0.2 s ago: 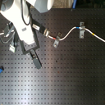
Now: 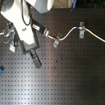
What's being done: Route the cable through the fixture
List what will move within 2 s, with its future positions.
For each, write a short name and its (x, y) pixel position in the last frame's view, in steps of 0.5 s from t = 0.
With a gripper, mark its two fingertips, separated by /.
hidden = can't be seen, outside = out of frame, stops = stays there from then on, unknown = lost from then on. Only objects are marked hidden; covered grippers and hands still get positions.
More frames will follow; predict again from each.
robot's right gripper: (30, 26)/(30, 25) (28, 30)/(27, 29) (25, 30)/(25, 28) (25, 32)/(25, 31) (25, 31)/(24, 30)

